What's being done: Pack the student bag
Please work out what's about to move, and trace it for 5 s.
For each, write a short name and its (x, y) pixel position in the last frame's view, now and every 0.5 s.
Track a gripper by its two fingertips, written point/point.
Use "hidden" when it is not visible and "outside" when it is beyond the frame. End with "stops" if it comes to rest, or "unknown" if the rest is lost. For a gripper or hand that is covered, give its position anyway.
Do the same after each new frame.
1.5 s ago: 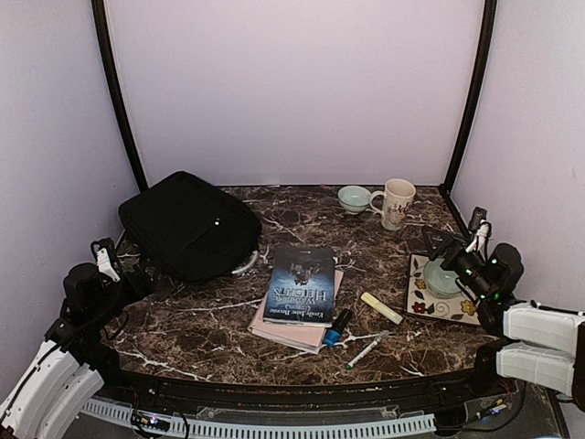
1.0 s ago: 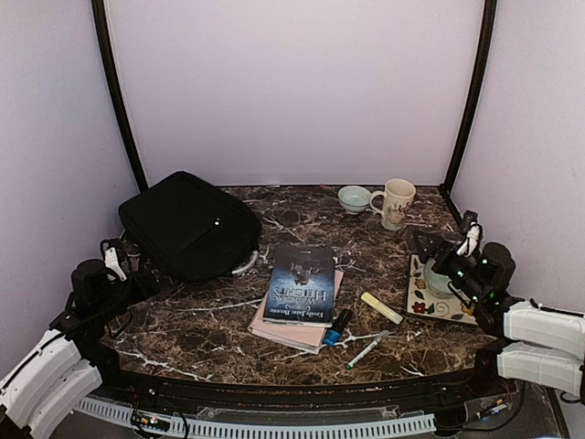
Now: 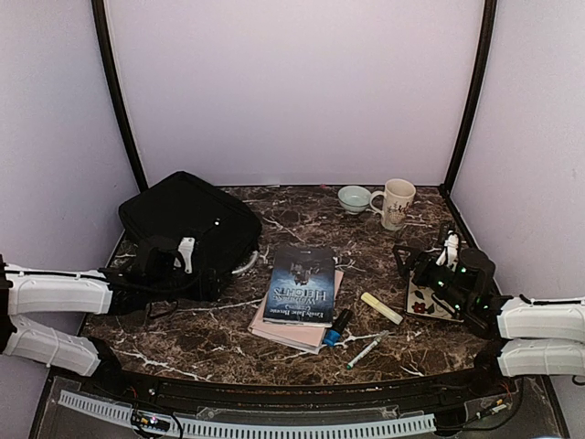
black backpack: (190, 227) (190, 227) (190, 227) (188, 228) (182, 234) (161, 262) (152, 273) (160, 263) (164, 268) stops
left gripper: (230, 284)/(219, 271) (245, 266)/(234, 257) (259, 249)/(248, 243) (255, 247)/(247, 243) (246, 253)/(241, 250) (222, 293)/(218, 291) (212, 304)/(208, 302) (223, 281)/(216, 279) (231, 276)/(214, 271) (222, 239)/(198, 238) (212, 238)/(189, 241)

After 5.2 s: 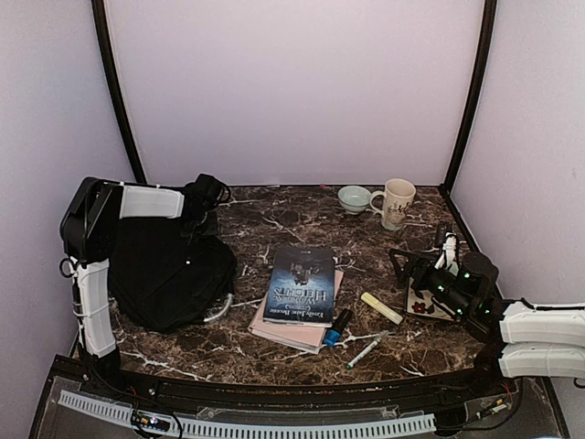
black backpack: (163, 266) (165, 276) (167, 285) (169, 284) (171, 283) (175, 282) (179, 282) (183, 284) stops
left gripper: (207, 238)/(190, 240) (215, 265)/(205, 265) (222, 287)/(217, 286) (218, 275)/(214, 272) (218, 267)/(214, 264) (219, 263)/(215, 261) (221, 262)/(217, 259) (224, 263)/(220, 260) stops
right gripper: (400, 281)/(390, 250) (398, 288)/(385, 256) (385, 295)/(373, 262) (290, 304)/(310, 272) (265, 313)/(268, 273) (270, 314)/(275, 277) (268, 315)/(272, 282) (260, 317)/(262, 287) (253, 315)/(254, 291) (248, 309)/(249, 293) (244, 303)/(245, 295)

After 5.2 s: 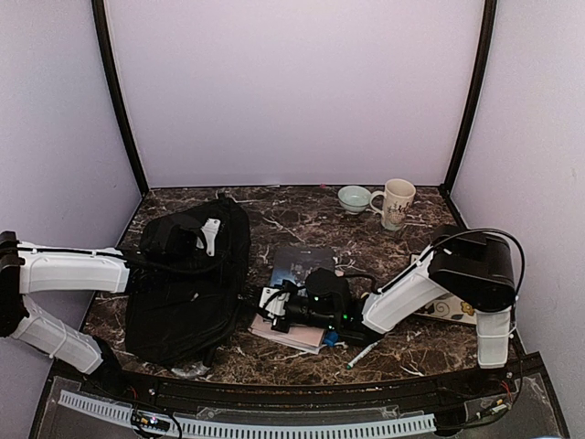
black backpack: (188, 284) (192, 282) (197, 280) (201, 277) (200, 279) (201, 279) (202, 279) (204, 279) (211, 270) (217, 261) (219, 261)
blue Wuthering Heights book: (301, 285) (301, 285) (301, 285) (302, 285) (302, 285) (302, 285) (302, 285) (303, 284) (311, 282) (317, 280) (320, 279)
left gripper: (228, 264)/(224, 262) (236, 265)/(232, 262) (247, 266)/(242, 263) (252, 265)/(246, 262) (247, 260)/(236, 255) (248, 276)/(236, 261) (258, 306)/(249, 289) (263, 316)/(258, 311) (271, 284)/(267, 280) (278, 247)/(274, 243) (278, 239)/(275, 235)
right gripper: (241, 300)/(242, 295) (245, 302)/(246, 297) (250, 304)/(251, 299) (252, 308)/(253, 303) (248, 318)/(249, 315) (248, 319)/(249, 315) (249, 319)/(249, 316) (252, 316)/(253, 312) (252, 309)/(253, 305) (251, 305)/(252, 302) (247, 308)/(248, 305)

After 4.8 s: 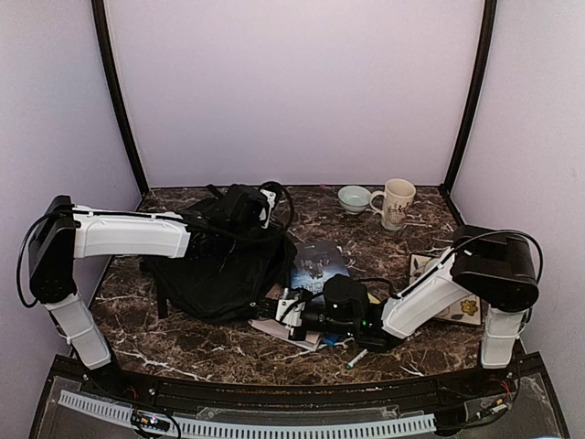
black backpack: (219, 261) (219, 262) (220, 252) (216, 249) (213, 250) (218, 244) (220, 245) (220, 248) (223, 251) (226, 254) (227, 256)
left gripper: (279, 240)/(275, 236) (277, 237)/(273, 233) (275, 218)/(272, 214) (266, 209)/(264, 206) (258, 210)/(256, 207) (258, 209)/(256, 206) (259, 208)/(257, 205) (260, 211)/(258, 207) (261, 214)/(259, 210) (259, 216)/(256, 210) (236, 228)/(231, 218)
right gripper: (251, 306)/(252, 303) (240, 313)/(240, 309) (212, 309)/(213, 306) (194, 314)/(196, 311) (183, 318)/(185, 315) (170, 313)/(177, 307) (184, 351)/(195, 337) (213, 325)/(232, 298) (215, 284)/(241, 250) (205, 275)/(230, 245) (211, 263)/(230, 238)

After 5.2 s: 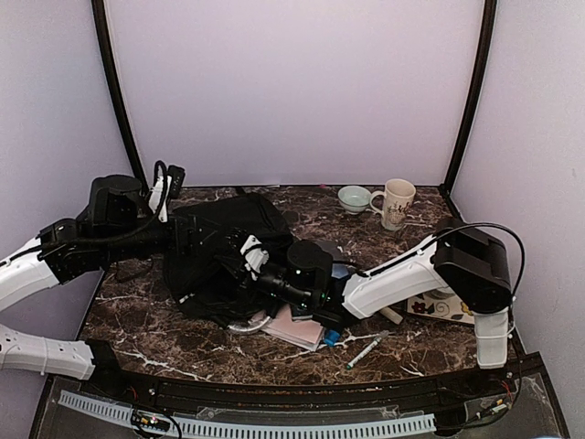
black backpack: (227, 256) (230, 250) (231, 248) (232, 248) (235, 248) (237, 248) (233, 248) (221, 248) (214, 248) stops
left gripper: (218, 238)/(212, 225) (208, 277)/(201, 262) (204, 293)/(199, 278) (199, 291)/(195, 278) (196, 290)/(192, 278) (190, 288)/(187, 278) (182, 286)/(178, 278) (174, 288)/(170, 281) (171, 289)/(167, 282) (186, 280)/(182, 272) (227, 277)/(221, 266)
right gripper: (216, 257)/(232, 234) (219, 237)/(236, 214) (222, 230)/(239, 206) (224, 230)/(244, 204) (226, 230)/(248, 204) (229, 229)/(251, 203) (226, 229)/(247, 201) (214, 229)/(232, 199) (215, 246)/(229, 210) (257, 261)/(266, 215) (293, 277)/(298, 237)

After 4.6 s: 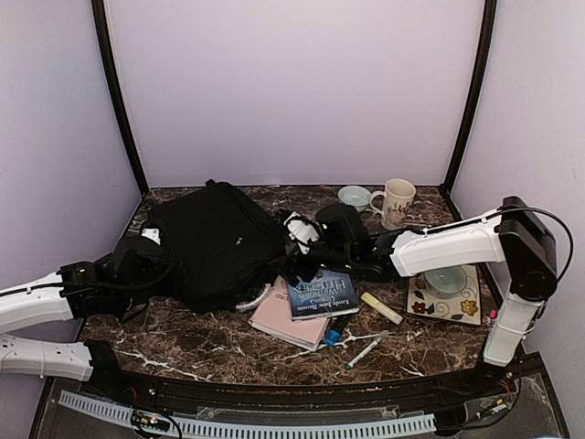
blue Wuthering Heights book: (320, 279) (320, 279) (320, 279) (320, 279) (321, 279) (323, 278) (324, 277) (323, 271) (322, 266) (320, 264) (319, 269)
left gripper: (190, 278)/(186, 269) (240, 276)/(234, 265) (285, 276)/(278, 265) (297, 292)/(290, 283) (301, 295)/(294, 287) (304, 296)/(297, 288) (306, 293)/(300, 286) (305, 289)/(298, 282) (305, 287)/(298, 279) (303, 289)/(294, 279) (278, 279)/(271, 267)
right gripper: (269, 265)/(277, 217) (302, 281)/(306, 245) (331, 296)/(331, 273) (333, 307)/(329, 296) (337, 308)/(333, 298) (341, 308)/(338, 300) (345, 308)/(341, 303) (344, 299)/(341, 294) (343, 288)/(340, 284) (343, 270)/(341, 266) (353, 268)/(350, 265)

